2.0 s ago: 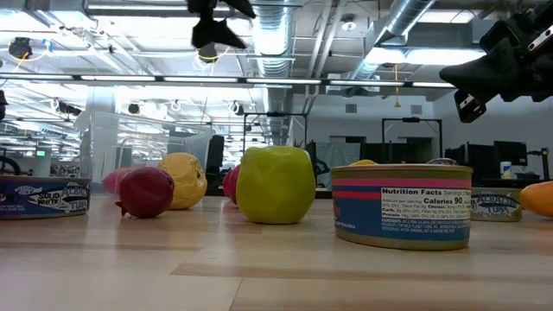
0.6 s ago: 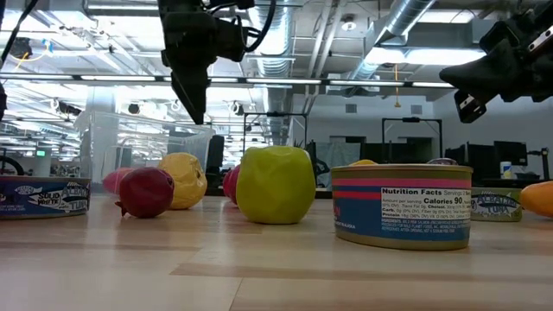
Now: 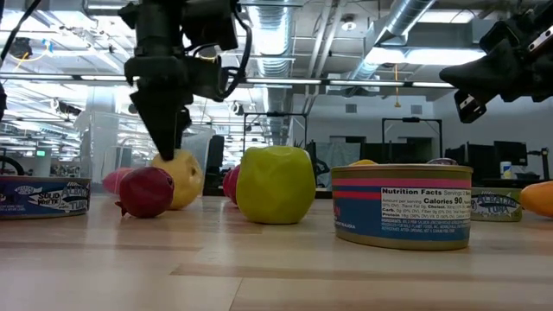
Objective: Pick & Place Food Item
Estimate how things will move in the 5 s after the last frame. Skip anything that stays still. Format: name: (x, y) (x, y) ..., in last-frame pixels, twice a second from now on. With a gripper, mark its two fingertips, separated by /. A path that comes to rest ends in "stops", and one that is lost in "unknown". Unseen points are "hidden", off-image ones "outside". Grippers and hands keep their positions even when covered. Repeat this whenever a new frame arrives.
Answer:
yellow pear: (176, 180) (194, 182) (234, 122) (273, 10) hidden hidden hidden hidden (203, 67) (181, 92) (147, 118)
robot's left gripper: (175, 168)/(171, 162) (195, 180)/(197, 174) (241, 124)/(253, 105) outside outside outside outside outside (202, 61)/(216, 63) (179, 87)/(195, 88) (147, 113)/(161, 118)

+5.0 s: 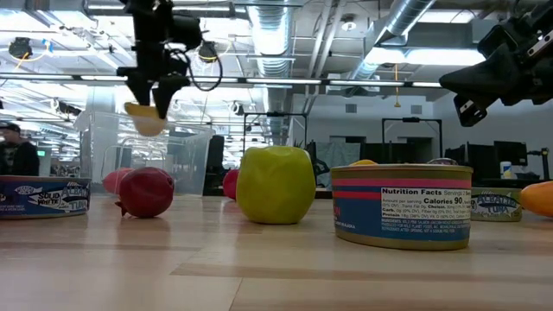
yellow pear: (147, 118) (137, 134) (127, 149) (120, 160) (115, 167) (110, 173) stops
yellow bell pepper: (365, 180) (365, 180) (365, 180) (365, 180) (365, 180) (365, 180) (365, 180) (365, 180) (367, 156) hidden hidden
robot's left gripper: (147, 113)/(161, 118) (140, 132)/(153, 138) (135, 137)/(151, 142) (126, 135)/(144, 139) (247, 76)/(261, 53) (351, 81)/(373, 53) (355, 173)/(381, 166) (349, 177)/(361, 175) (357, 124)/(358, 123) outside outside

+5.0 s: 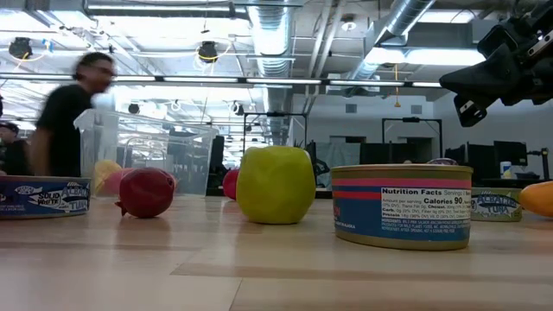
yellow bell pepper: hidden hidden hidden hidden (211, 3) (183, 23) (177, 87) (177, 126) (179, 167) (180, 176) (180, 176)
robot's left gripper: outside outside outside outside outside (188, 12)/(190, 12) (177, 79)/(179, 79) (176, 120)/(179, 120) (174, 125)/(188, 126) (222, 55)/(235, 35) outside

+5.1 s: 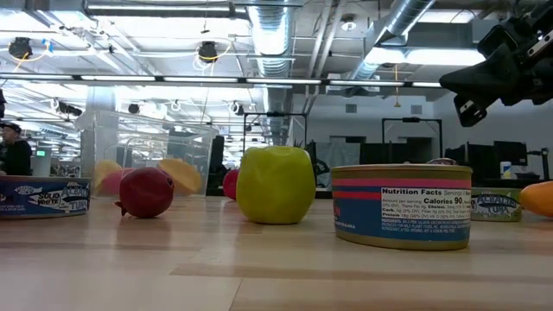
robot's right gripper: (441, 84)/(441, 84) (440, 51)/(440, 51) (459, 11)/(451, 24) (436, 92)/(432, 114) (399, 139)/(413, 147) (407, 165)/(429, 171) (405, 172)/(424, 180) (393, 166)/(403, 172) (340, 56)/(343, 69) outside outside

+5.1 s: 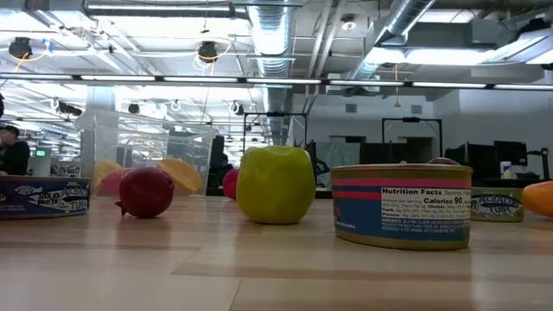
dark red round fruit: hidden hidden hidden hidden hidden hidden hidden hidden hidden (147, 98) (138, 137)
robot's left gripper: outside outside outside outside outside outside outside outside (201, 19)/(215, 26) (151, 93)/(169, 95) (131, 126)/(154, 129)
robot's right gripper: outside outside outside outside outside outside outside outside outside/(333, 22) outside/(331, 19) outside/(331, 18)

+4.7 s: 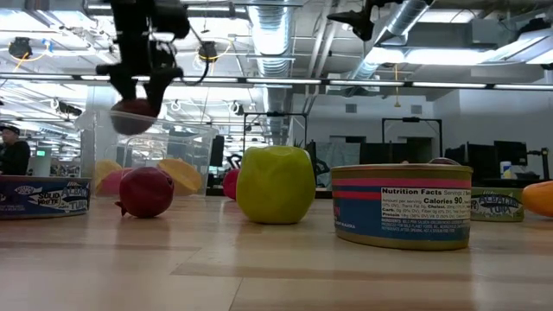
dark red round fruit: (133, 117) (141, 150) (134, 155) stops
glossy dark red fruit: (443, 178) (443, 178) (443, 178) (443, 178) (443, 178) (453, 180) (446, 171) (360, 59) hidden hidden hidden
robot's left gripper: (137, 112)/(156, 115) (129, 125)/(156, 129) (175, 66)/(198, 49) (187, 24)/outside (188, 24)/outside (188, 24)/outside (188, 24)/outside outside outside outside outside
robot's right gripper: outside/(331, 18) outside/(331, 18) (382, 61)/(384, 84) (424, 128)/(400, 140) (439, 162)/(415, 170) (444, 192)/(424, 198) (436, 184)/(422, 191) (338, 10)/(333, 30) outside outside outside

